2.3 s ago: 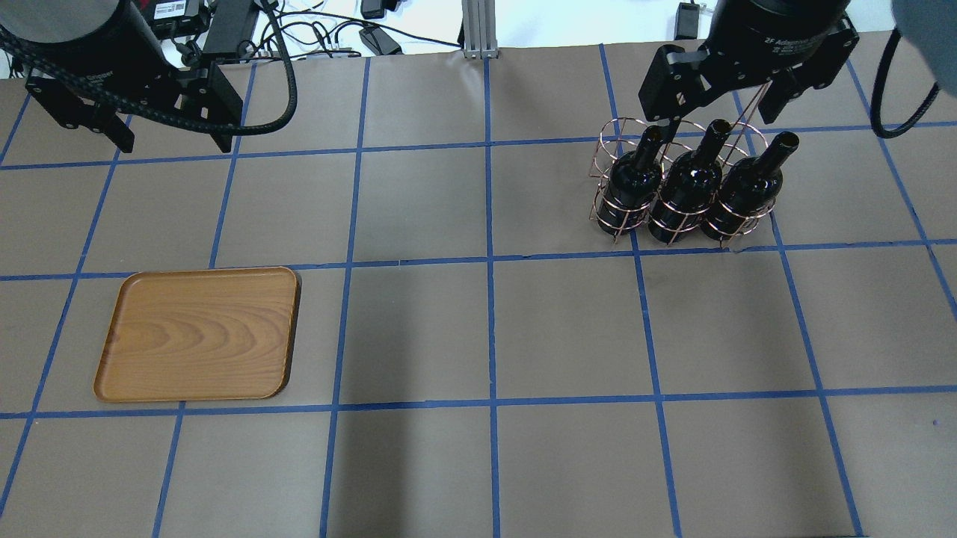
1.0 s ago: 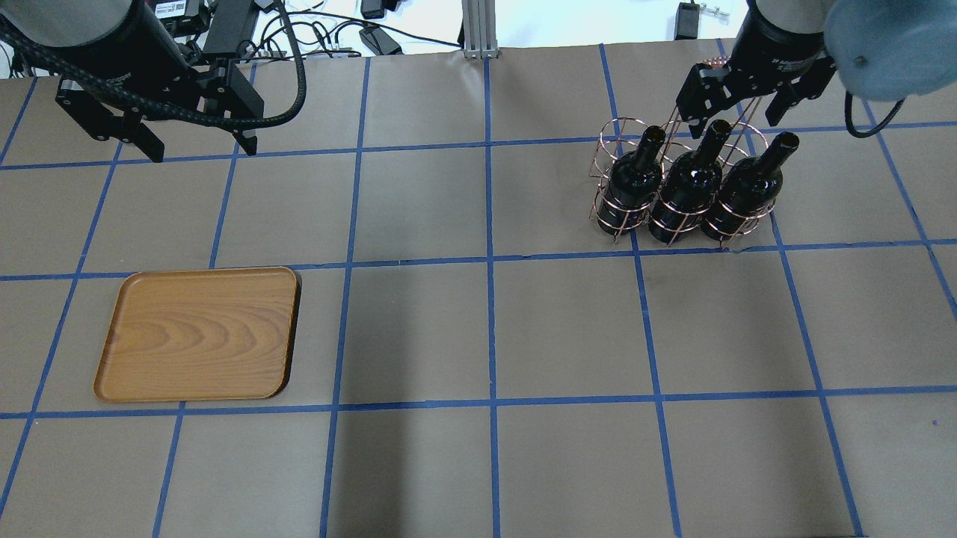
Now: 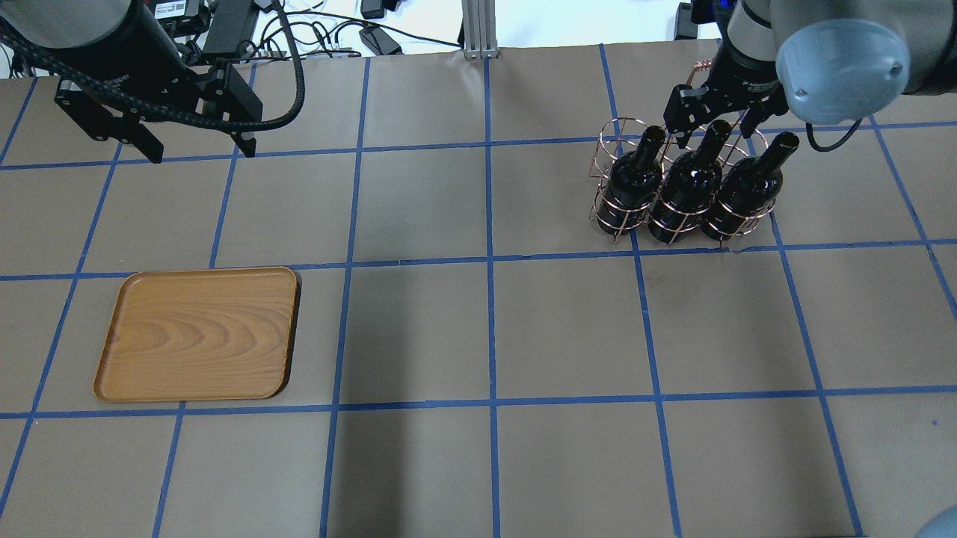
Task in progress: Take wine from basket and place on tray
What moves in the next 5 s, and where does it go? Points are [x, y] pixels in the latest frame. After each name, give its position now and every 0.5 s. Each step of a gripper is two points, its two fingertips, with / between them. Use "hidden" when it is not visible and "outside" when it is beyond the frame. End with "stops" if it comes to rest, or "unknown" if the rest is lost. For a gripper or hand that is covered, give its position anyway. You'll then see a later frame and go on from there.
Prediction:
dark wine bottle: [689, 185] [690, 183] [691, 181] [697, 171] [707, 154] [618, 189] [494, 239] [431, 270] [417, 284] stops
robot's left gripper: [174, 154]/[257, 149] [174, 154]/[257, 148] [174, 154]/[257, 148] [175, 154]/[258, 148] [177, 155]/[259, 149] [178, 155]/[260, 149] [176, 156]/[259, 150] [178, 160]/[260, 154] [177, 160]/[259, 154] [185, 162]/[266, 156] [254, 164]/[329, 160]
robot's right gripper: [687, 140]/[747, 130] [693, 143]/[735, 136] [702, 143]/[725, 139] [712, 121]/[737, 117] [729, 97]/[759, 94] [620, 138]/[651, 139] [479, 193]/[506, 197] [412, 230]/[435, 235] [405, 245]/[429, 250] [425, 183]/[494, 194] [608, 94]/[690, 89]

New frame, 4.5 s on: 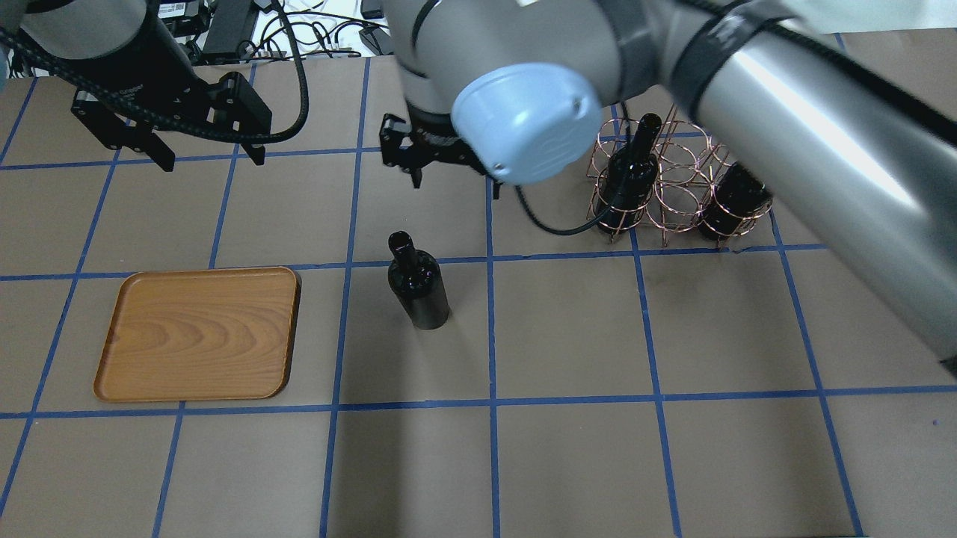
dark wine bottle: [417, 284] [417, 284] [417, 284] [417, 284] [413, 282] [390, 272] [321, 280] [227, 299] [142, 317] [143, 318] [149, 322]
robot's left gripper: [186, 162]/[267, 156] [258, 164]/[334, 160] [349, 217]/[420, 216] [366, 250]/[431, 249] [383, 251]/[419, 251] [380, 240]/[404, 241] [265, 220]/[289, 224] [122, 247]/[146, 252] [92, 277]/[115, 281] stops
robot's right gripper: [431, 179]/[501, 189] [616, 92]/[698, 87] [665, 109]/[750, 97] [669, 123]/[753, 111] [670, 131]/[753, 119] stops

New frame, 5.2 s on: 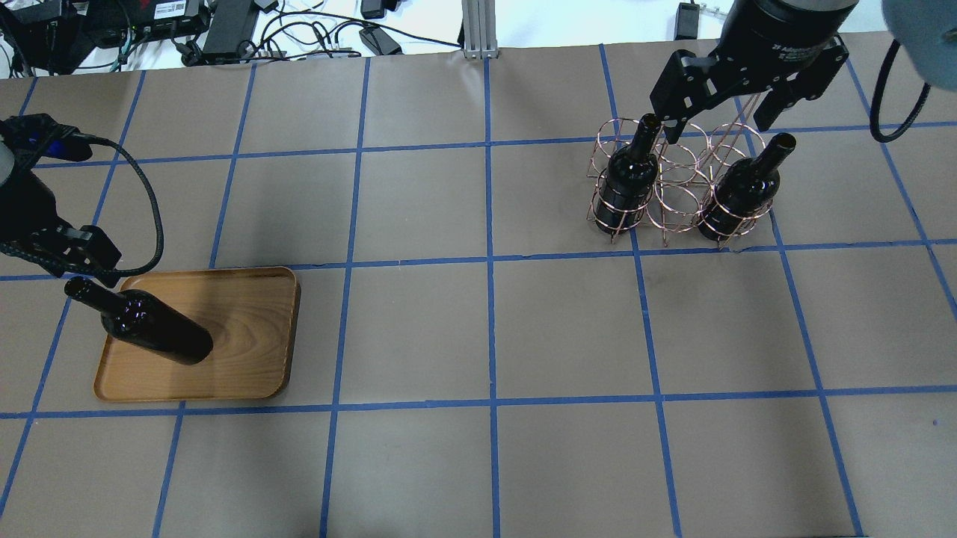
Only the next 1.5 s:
robot's left gripper: [77, 267]/[124, 276] [54, 201]/[118, 210] [132, 136]/[214, 132] [192, 137]/[272, 131]

